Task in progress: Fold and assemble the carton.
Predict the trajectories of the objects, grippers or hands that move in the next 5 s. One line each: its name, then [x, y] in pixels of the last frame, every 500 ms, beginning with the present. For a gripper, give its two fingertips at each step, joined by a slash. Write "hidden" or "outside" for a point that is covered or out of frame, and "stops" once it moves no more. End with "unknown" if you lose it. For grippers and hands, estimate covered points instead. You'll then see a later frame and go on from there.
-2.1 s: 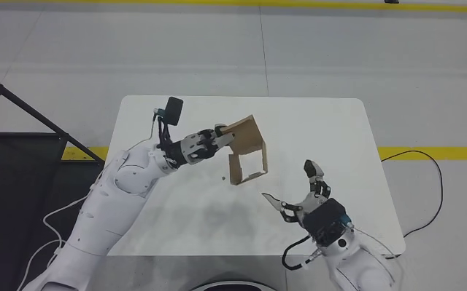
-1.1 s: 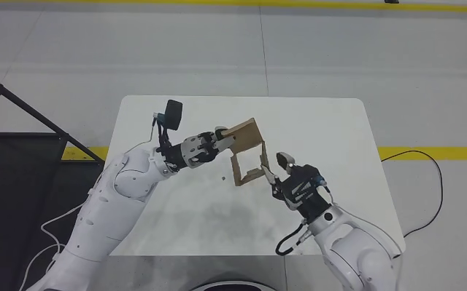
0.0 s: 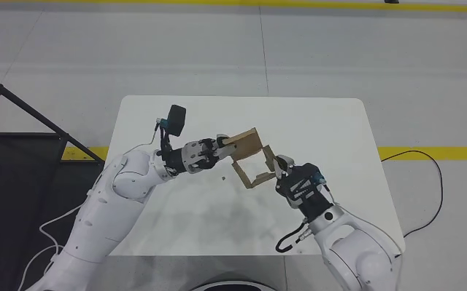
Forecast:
brown cardboard carton: [252, 159] [254, 160] [260, 161] [264, 157] [268, 149] [269, 147] [272, 144] [273, 143] [272, 141] [270, 139] [261, 133]
robot's left gripper: [237, 144]/[237, 145] [233, 132]/[235, 151] [214, 128]/[212, 171] [225, 166]/[218, 218] [238, 164]/[241, 200] [238, 160]/[243, 191] [244, 156]/[251, 181] [252, 154]/[257, 169] [253, 151]/[256, 158] [253, 151]/[253, 151] [238, 141]/[238, 141]
robot's right gripper: [273, 158]/[273, 157] [274, 157]/[274, 157] [279, 155]/[280, 155] [285, 146]/[286, 145] [284, 142]/[284, 142] [282, 142]/[283, 142] [291, 143]/[292, 143] [279, 145]/[279, 145] [277, 146]/[277, 146] [273, 147]/[277, 147] [256, 168]/[328, 164]

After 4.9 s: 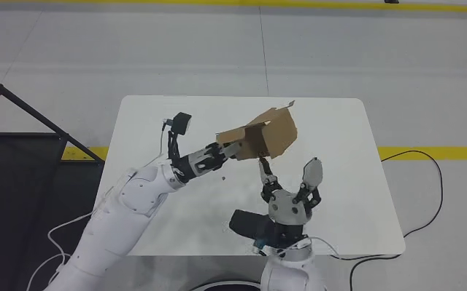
brown cardboard carton: [263, 133] [253, 132] [254, 135] [252, 137] [248, 136] [244, 136] [246, 139] [247, 142] [246, 140] [245, 143] [260, 138]
robot's left gripper: [241, 143]/[241, 143] [231, 139]/[231, 140] [231, 141]/[231, 142] [230, 143]/[230, 143] [223, 145]/[223, 145] [219, 145]/[219, 145] [219, 150]/[219, 150] [221, 151]/[221, 151] [219, 150]/[219, 150] [220, 154]/[220, 154] [220, 144]/[192, 139]
robot's right gripper: [258, 160]/[321, 162] [268, 195]/[333, 160] [266, 197]/[327, 159] [262, 206]/[317, 160] [283, 229]/[310, 165] [280, 216]/[310, 160] [279, 197]/[301, 148] [274, 193]/[287, 150] [275, 169]/[276, 168] [277, 172]/[277, 172] [276, 173]/[276, 173]

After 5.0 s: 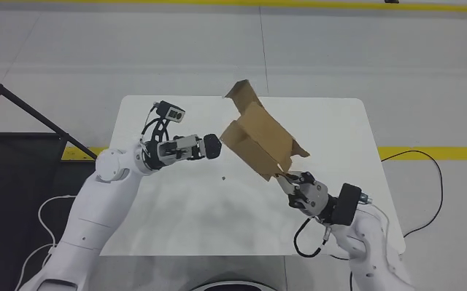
brown cardboard carton: [260, 138] [259, 143] [258, 143] [258, 144] [246, 152] [240, 159] [242, 159] [242, 165] [242, 169] stops
robot's left gripper: [220, 144]/[192, 139] [205, 141]/[175, 146] [191, 138]/[156, 154] [195, 136]/[151, 146] [209, 148]/[176, 151] [212, 150]/[182, 160] [216, 153]/[192, 169] [224, 152]/[216, 190] [221, 155]/[208, 199] [222, 155]/[211, 201] [229, 164]/[219, 204]
robot's right gripper: [276, 173]/[276, 173] [278, 178]/[278, 178] [274, 176]/[275, 176] [271, 178]/[271, 177] [263, 183]/[263, 182] [260, 187]/[260, 187] [260, 187]/[260, 187] [267, 193]/[267, 193] [269, 195]/[269, 194] [266, 196]/[267, 195] [265, 197]/[265, 197]

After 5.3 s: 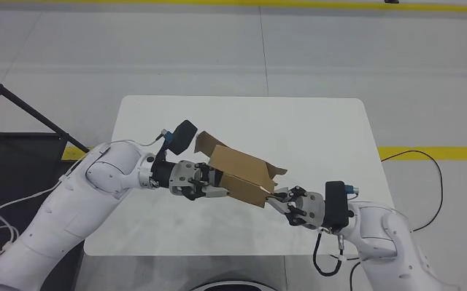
robot's left gripper: [233, 175]/[227, 198] [233, 186]/[231, 191] [232, 186]/[231, 187] [234, 181]/[233, 182] [234, 182]/[234, 183] [236, 178]/[235, 179] [235, 173]/[234, 174] [232, 171]/[232, 171] [234, 176]/[234, 177] [235, 181]/[235, 181] [236, 182]/[236, 182]
robot's right gripper: [265, 197]/[265, 196] [266, 195]/[266, 195] [267, 208]/[272, 180] [292, 235]/[304, 169] [292, 237]/[305, 171] [290, 235]/[304, 169] [278, 232]/[306, 169] [277, 229]/[314, 172] [278, 205]/[321, 155] [290, 191]/[334, 146] [278, 203]/[317, 149]

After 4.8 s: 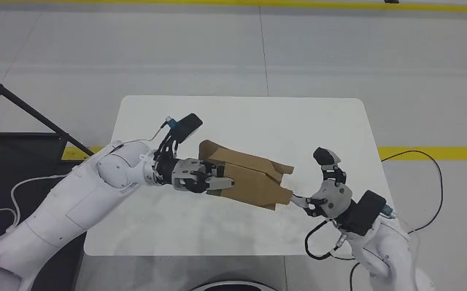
brown cardboard carton: [246, 176] [244, 178] [241, 176] [235, 176] [243, 178] [244, 171] [241, 167] [242, 170] [244, 171] stops
robot's left gripper: [236, 182]/[235, 182] [237, 183]/[237, 183] [239, 185]/[239, 185] [239, 185]/[239, 186] [242, 186]/[242, 186] [238, 174]/[237, 174] [231, 169]/[231, 170] [234, 174]/[234, 175] [234, 175]/[234, 175] [234, 174]/[234, 175] [240, 170]/[233, 182]
robot's right gripper: [282, 197]/[322, 147] [269, 208]/[313, 152] [255, 198]/[307, 149] [251, 195]/[304, 150] [271, 212]/[328, 158] [288, 222]/[338, 168] [275, 220]/[319, 166] [275, 200]/[322, 151] stops

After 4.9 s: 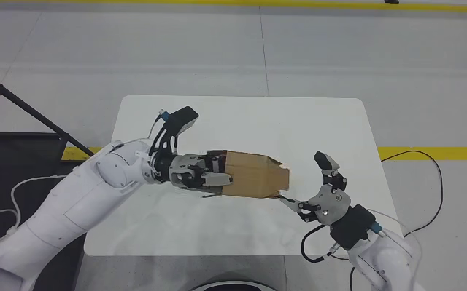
brown cardboard carton: [246, 174] [247, 173] [248, 176] [249, 179] [249, 182] [250, 181] [252, 182] [255, 178] [255, 178] [250, 172] [246, 165]
robot's left gripper: [239, 167]/[229, 183] [237, 177]/[237, 177] [238, 182]/[238, 183] [240, 183]/[240, 183] [240, 181]/[240, 181] [242, 183]/[242, 184] [242, 185]/[242, 185] [242, 178]/[242, 178] [243, 177]/[243, 177] [231, 157]/[231, 157] [229, 153]/[229, 153]
robot's right gripper: [275, 200]/[322, 151] [275, 199]/[323, 150] [275, 194]/[324, 147] [261, 195]/[309, 146] [253, 209]/[296, 155] [262, 202]/[310, 151] [275, 201]/[327, 149] [290, 208]/[338, 151] [300, 211]/[347, 154] [300, 211]/[347, 154] [298, 205]/[347, 146]

